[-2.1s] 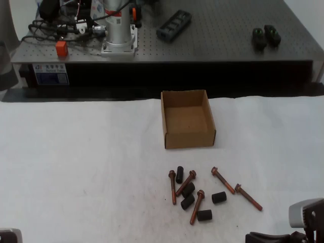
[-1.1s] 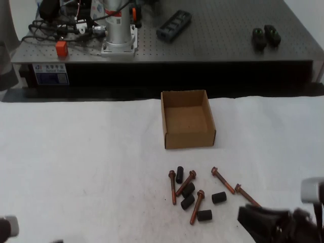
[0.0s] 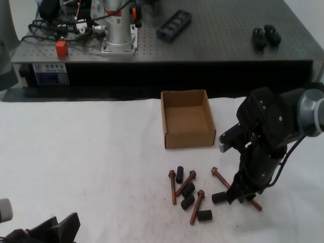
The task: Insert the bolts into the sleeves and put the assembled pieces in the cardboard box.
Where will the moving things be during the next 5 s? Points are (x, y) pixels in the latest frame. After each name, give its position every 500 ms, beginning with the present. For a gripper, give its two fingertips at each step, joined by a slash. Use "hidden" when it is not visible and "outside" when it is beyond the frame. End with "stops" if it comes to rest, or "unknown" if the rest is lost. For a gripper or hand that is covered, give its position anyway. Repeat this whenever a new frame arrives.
copper bolt: (248, 196) (247, 199) (269, 163) (291, 196) (292, 200) (292, 200) (292, 200) (263, 165) (235, 130) (226, 127) (229, 145)
black sleeve: (180, 175) (180, 175) (180, 175) (180, 175) (180, 175) (180, 176) (181, 178) (195, 168) (208, 159) (212, 173) (211, 203)
left gripper: (55, 218)/(76, 214) (66, 213)/(87, 214) (133, 195)/(146, 198) (173, 172)/(185, 174) (174, 158)/(188, 163) (172, 174)/(184, 179) (177, 180)/(185, 183) (192, 168)/(198, 173) (206, 156)/(210, 164) (211, 149)/(214, 158) (210, 145)/(212, 154)
right gripper: (240, 201)/(252, 196) (243, 201)/(249, 198) (266, 161)/(272, 157) (288, 192)/(293, 187) (288, 195)/(294, 190) (288, 195)/(294, 190) (288, 195)/(294, 190) (261, 160)/(266, 153) (234, 124)/(238, 115) (222, 111)/(226, 101) (222, 114)/(225, 103)

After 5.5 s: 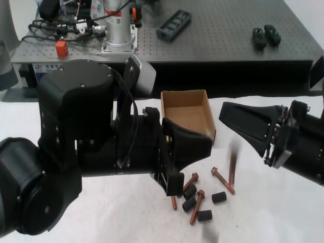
copper bolt: (222, 180) (222, 180) (222, 180) (222, 180) (222, 180) (250, 166) (268, 161) (257, 150) (231, 150) (223, 164) (223, 164)
black sleeve: (210, 233) hidden hidden hidden hidden hidden hidden hidden (214, 206) (218, 206) (217, 205)
left gripper: (209, 140)/(210, 150) (196, 150)/(198, 159) (179, 167)/(184, 178) (156, 195)/(169, 214) (156, 215)/(169, 235) (160, 238)/(175, 242) (165, 242)/(175, 242) (182, 234)/(190, 237) (214, 208)/(219, 220) (218, 209)/(223, 222) (218, 206)/(223, 218)
right gripper: (221, 116)/(225, 106) (221, 144)/(224, 134) (220, 166)/(225, 157) (219, 180)/(227, 173) (221, 184)/(227, 179) (247, 165)/(253, 161) (263, 159)/(269, 154) (252, 149)/(257, 142) (228, 148)/(232, 140) (219, 161)/(222, 152) (220, 161)/(223, 152)

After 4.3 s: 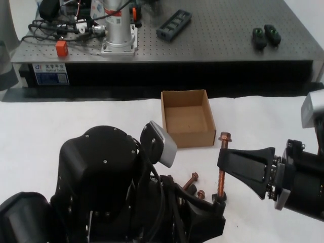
copper bolt: (223, 164) (223, 164) (223, 164) (208, 146) (185, 116) (180, 119) (182, 122) stops
black sleeve: (218, 207) (217, 206) (218, 197) (206, 164) (185, 116) (181, 116) (182, 119) stops
left gripper: (218, 210)/(223, 223) (218, 207)/(223, 220) (219, 198)/(223, 209) (206, 164)/(210, 172) (181, 116)/(189, 119) (177, 116)/(185, 118) (167, 108)/(180, 111) (118, 124)/(132, 129) (103, 150)/(117, 156) (128, 171)/(140, 175) (159, 179)/(172, 182)
right gripper: (219, 161)/(222, 152) (220, 161)/(223, 152) (219, 162)/(222, 153) (230, 158)/(234, 149) (250, 150)/(253, 141) (254, 156)/(258, 147) (244, 182)/(246, 173) (217, 201)/(231, 193) (217, 201)/(230, 198) (223, 197)/(232, 194) (240, 187)/(249, 185)

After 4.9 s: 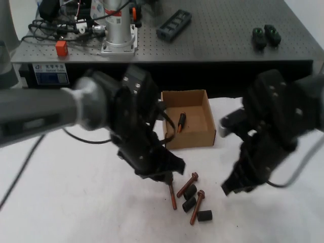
copper bolt: (188, 184) (188, 185) (188, 186) (188, 155) (188, 116) (188, 87) (192, 93) (195, 100) (198, 93) (198, 105) (199, 125)
black sleeve: hidden hidden (248, 184) (235, 184) (219, 183) (204, 177) (199, 149) (194, 121) (199, 96) (199, 101) (198, 122)
left gripper: (156, 179)/(170, 182) (170, 180)/(180, 183) (184, 181)/(190, 185) (187, 147)/(192, 153) (188, 106)/(192, 112) (189, 74)/(193, 81) (194, 80)/(196, 88) (198, 87)/(200, 95) (191, 112)/(195, 120) (184, 131)/(189, 140) (178, 143)/(184, 151)
right gripper: (239, 187)/(248, 185) (243, 188)/(250, 183) (247, 189)/(253, 181) (234, 190)/(238, 182) (216, 191)/(220, 183) (201, 187)/(204, 179) (195, 159)/(198, 151) (189, 131)/(192, 123) (195, 101)/(200, 96) (193, 94)/(202, 89) (197, 85)/(210, 81)

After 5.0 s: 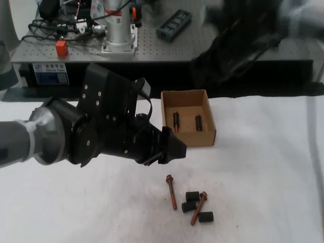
copper bolt: (199, 208) (199, 208) (199, 208) (197, 205) (195, 202) (196, 202) (197, 202) (197, 202) (197, 202) (200, 190) (204, 140)
black sleeve: (206, 217) (206, 217) hidden hidden hidden hidden (270, 183) (273, 188) (274, 189) (270, 170) (230, 157)
left gripper: (178, 143)/(184, 151) (169, 156)/(177, 166) (160, 169)/(168, 179) (156, 174)/(164, 185) (156, 174)/(164, 186) (158, 174)/(167, 180) (179, 184)/(190, 188) (193, 197)/(206, 204) (196, 200)/(205, 206) (198, 189)/(205, 193) (204, 130)/(209, 136)
right gripper: (197, 85)/(210, 81) (223, 171)/(238, 168) (210, 213)/(222, 209) (204, 226)/(215, 222) (204, 220)/(214, 217) (231, 195)/(239, 194) (265, 186)/(272, 180) (274, 193)/(280, 184) (274, 194)/(280, 185) (268, 177)/(274, 170) (226, 166)/(231, 158)

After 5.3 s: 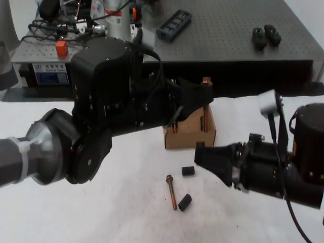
copper bolt: (206, 104) (206, 102) (206, 100) (205, 100) (201, 108) (196, 115) (192, 121) (191, 123) hidden hidden (191, 123)
black sleeve: (200, 150) (202, 140) (204, 130) (204, 122) (200, 120) (195, 119) (191, 118) (190, 120) hidden hidden (190, 120)
left gripper: (209, 88)/(211, 96) (208, 86)/(211, 94) (208, 85)/(210, 93) (206, 89)/(208, 98) (197, 118)/(200, 127) (188, 147)/(192, 156) (175, 178)/(182, 184) (151, 209)/(163, 206) (139, 221)/(149, 218) (142, 219)/(152, 218) (155, 210)/(166, 209)
right gripper: (196, 160)/(199, 151) (197, 150)/(201, 141) (199, 140)/(203, 131) (199, 131)/(203, 123) (195, 127)/(201, 121) (191, 123)/(198, 118) (189, 115)/(197, 112) (191, 113)/(203, 108) (189, 180)/(200, 173) (191, 178)/(199, 173) (206, 165)/(214, 161)

